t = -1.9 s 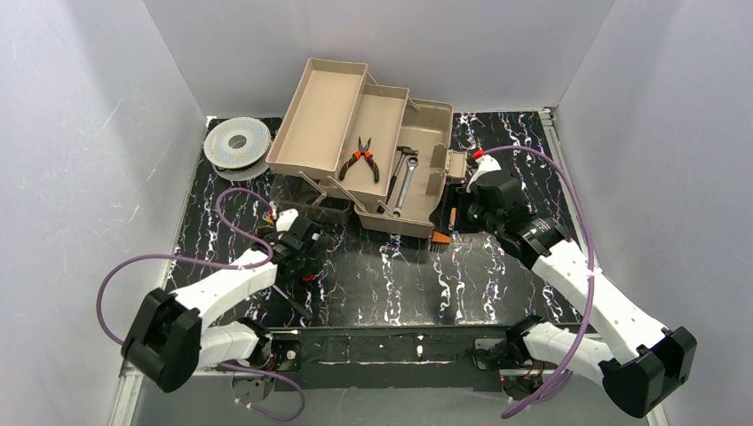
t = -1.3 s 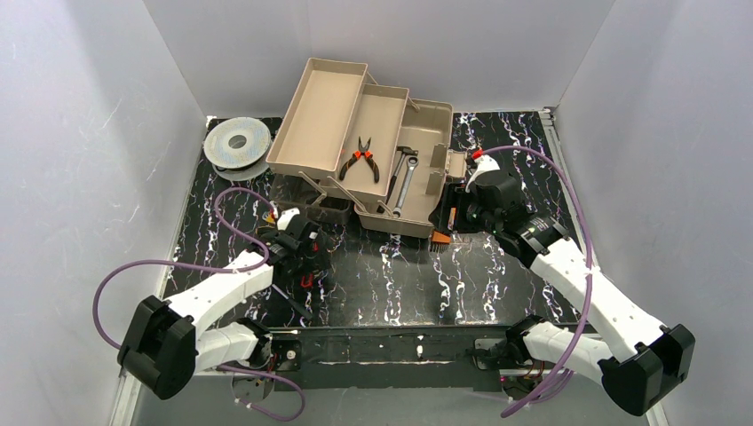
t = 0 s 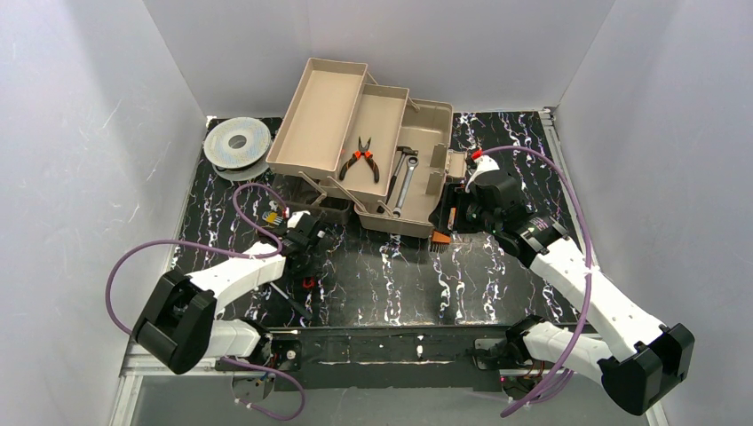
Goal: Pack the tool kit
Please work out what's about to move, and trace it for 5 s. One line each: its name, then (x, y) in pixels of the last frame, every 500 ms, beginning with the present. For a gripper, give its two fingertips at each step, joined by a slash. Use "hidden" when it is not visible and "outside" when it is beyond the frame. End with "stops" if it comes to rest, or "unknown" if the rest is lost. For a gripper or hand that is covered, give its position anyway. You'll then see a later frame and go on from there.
red utility knife: (311, 262) (315, 265) (347, 225) (353, 178) (330, 136) (321, 126) (324, 134) stops
robot's left gripper: (305, 274)/(316, 272) (314, 274)/(323, 274) (344, 243)/(353, 247) (348, 179)/(358, 183) (311, 147)/(321, 148) (317, 128)/(326, 129) (318, 143)/(333, 146) (298, 131)/(333, 139) (271, 168)/(309, 173) (267, 242)/(300, 234) (287, 262)/(312, 254)

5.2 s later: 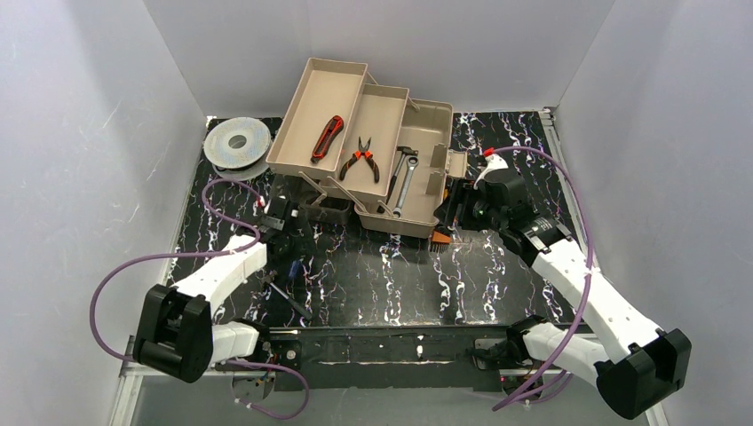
blue and red screwdriver: (298, 255) (298, 255) (305, 254) (301, 236) (291, 190) (301, 157) (312, 125) (310, 126) stops
robot's left gripper: (287, 262)/(312, 254) (292, 264)/(311, 257) (306, 261)/(309, 260) (299, 236)/(301, 235) (294, 186)/(297, 186) (307, 132)/(310, 131) (309, 128)/(319, 127) (295, 133)/(329, 131) (307, 187)/(342, 190) (315, 230)/(347, 236) (341, 260)/(369, 269)
robot's right gripper: (435, 210)/(457, 213) (437, 215)/(459, 218) (438, 218)/(461, 222) (438, 217)/(461, 221) (438, 215)/(461, 219) (438, 199)/(463, 203) (431, 170)/(459, 175) (427, 148)/(457, 153) (426, 154)/(456, 158) (420, 162)/(449, 162) (444, 177)/(471, 182)

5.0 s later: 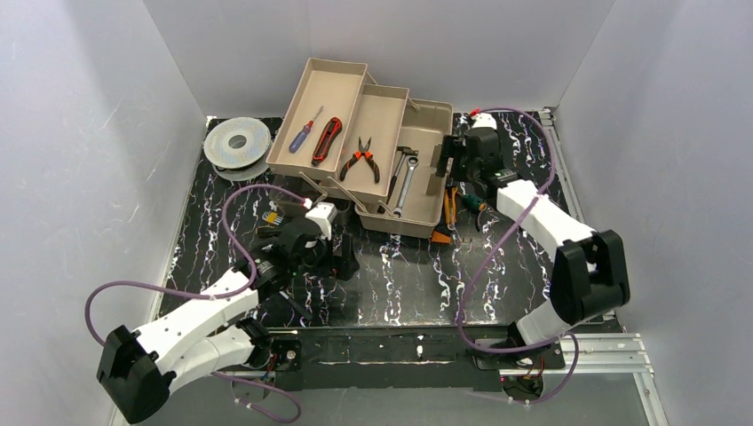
robot's left gripper: (330, 258)/(359, 266) (349, 260)/(377, 266) (326, 244)/(354, 240) (319, 243)/(348, 239) (317, 243)/(345, 240) (316, 242)/(344, 240) (317, 244)/(345, 242) (316, 244)/(345, 242) (310, 245)/(339, 243) stops
robot's right gripper: (437, 164)/(465, 168) (474, 200)/(497, 210) (468, 196)/(484, 209) (467, 191)/(483, 203) (465, 174)/(484, 179) (457, 199)/(472, 201) (469, 207)/(480, 208) (463, 158)/(476, 158) (411, 136)/(421, 133) (412, 141)/(422, 139) (400, 151)/(421, 144)

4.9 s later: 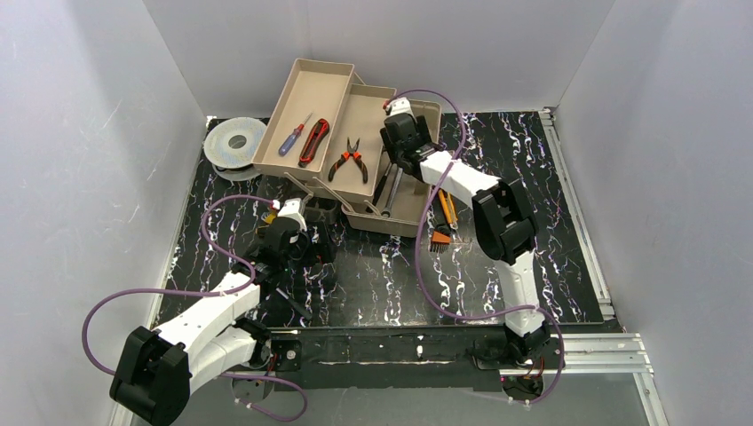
small black-handled hammer: (287, 295) (287, 295) (287, 295) (287, 295) (287, 295) (287, 295) (287, 295) (287, 295) (287, 295) (284, 289) (284, 243)
robot's left gripper: (308, 250)/(337, 248) (308, 250)/(337, 249) (308, 251)/(337, 249) (301, 238)/(332, 237) (275, 254)/(309, 248) (248, 260)/(282, 246) (241, 254)/(270, 234) (265, 291)/(286, 267) (275, 309)/(290, 290) (281, 291)/(281, 291) (272, 194)/(273, 194)
robot's right gripper: (399, 149)/(423, 142) (398, 144)/(426, 136) (432, 161)/(462, 158) (442, 204)/(472, 204) (447, 214)/(477, 217) (444, 223)/(473, 226) (437, 222)/(464, 224) (437, 226)/(464, 228) (439, 224)/(466, 226) (446, 221)/(473, 224) (445, 222)/(472, 224)

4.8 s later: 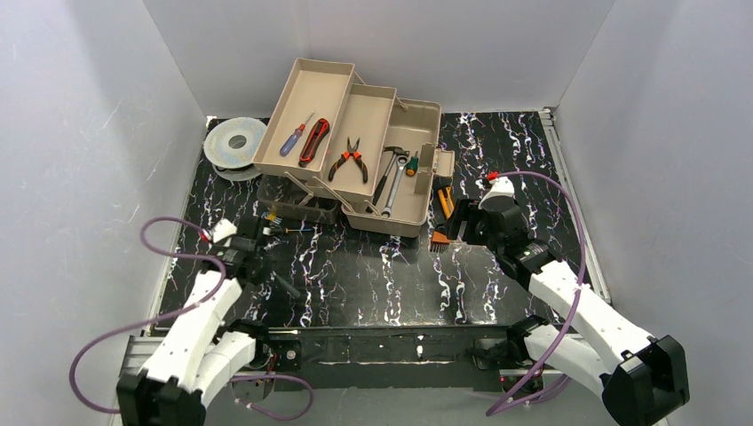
small black-handled hammer: (277, 277) (297, 176) (346, 122) (361, 126) (366, 137) stops
robot's left gripper: (270, 270)/(271, 269) (292, 162)/(293, 161) (356, 103)/(357, 103) (365, 115)/(370, 116) (363, 108)/(389, 110) (321, 123)/(355, 126) (255, 173)/(296, 174) (253, 206)/(292, 209) (246, 216)/(285, 220) stops
robot's right gripper: (446, 221)/(473, 224) (444, 223)/(471, 225) (445, 225)/(471, 227) (446, 225)/(473, 226) (447, 225)/(473, 227) (448, 224)/(475, 226) (462, 222)/(488, 229) (447, 218)/(463, 225) (443, 221)/(459, 228) (443, 218)/(452, 222) (441, 222)/(447, 224)

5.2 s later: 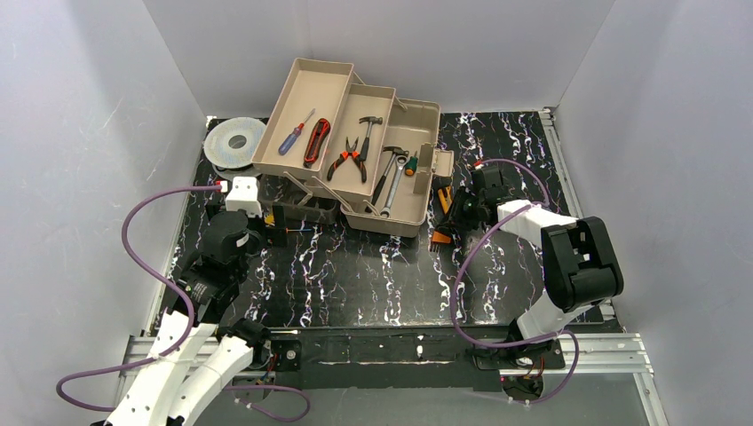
hex key set in orange holder: (441, 238) (426, 207) (410, 176) (395, 145) (356, 139) (356, 132) stops
robot's left gripper: (241, 214)/(281, 217) (233, 215)/(274, 216) (233, 215)/(274, 216) (232, 215)/(273, 216) (230, 215)/(271, 216) (230, 215)/(271, 216) (231, 215)/(272, 216) (253, 212)/(291, 218) (256, 197)/(295, 205) (247, 205)/(287, 212) (245, 204)/(286, 211)
robot's right gripper: (441, 222)/(447, 224) (443, 223)/(443, 223) (455, 218)/(455, 218) (447, 183)/(447, 183) (371, 115)/(371, 115) (359, 118)/(383, 116) (418, 167)/(444, 166) (438, 209)/(463, 209) (447, 209)/(471, 212) (471, 188)/(493, 196) (456, 189)/(478, 195)

